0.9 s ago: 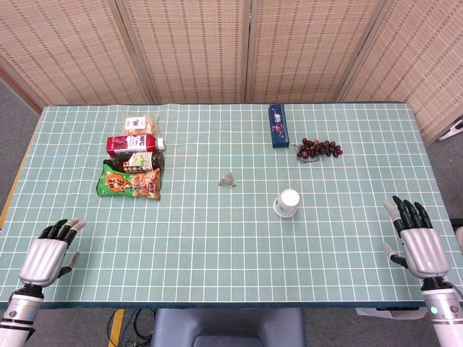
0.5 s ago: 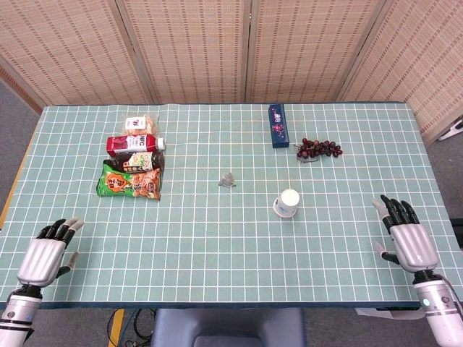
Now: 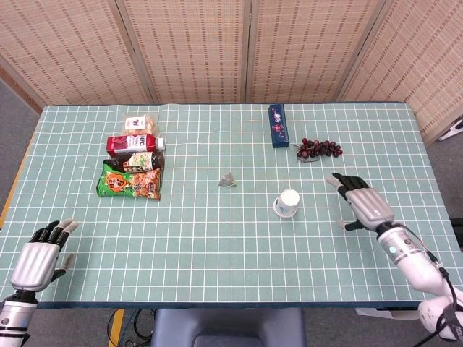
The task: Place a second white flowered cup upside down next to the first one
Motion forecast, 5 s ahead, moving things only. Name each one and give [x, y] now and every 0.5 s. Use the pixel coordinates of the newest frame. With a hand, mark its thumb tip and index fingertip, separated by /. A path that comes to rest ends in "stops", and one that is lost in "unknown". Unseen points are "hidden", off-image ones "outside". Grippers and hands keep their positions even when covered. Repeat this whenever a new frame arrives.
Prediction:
white flowered paper cup: [287, 202] [287, 202] [287, 202] [287, 202] [287, 202] [286, 202] [287, 200] [290, 199] [299, 192] [321, 193] [326, 200]
right robot hand: [337, 220]/[326, 179] [305, 210]/[292, 170] [297, 212]/[285, 177] [294, 213]/[282, 181] [292, 210]/[282, 187] [290, 207]/[282, 187] [292, 205]/[284, 184] [295, 205]/[288, 184] [305, 200]/[297, 177] [327, 201]/[320, 178] [331, 207]/[324, 185]

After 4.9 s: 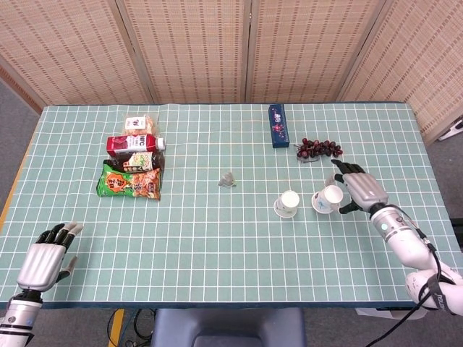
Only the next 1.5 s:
right robot hand: [332, 206]/[325, 184] [325, 208]/[318, 188] [323, 210]/[315, 175] [347, 218]/[340, 175]

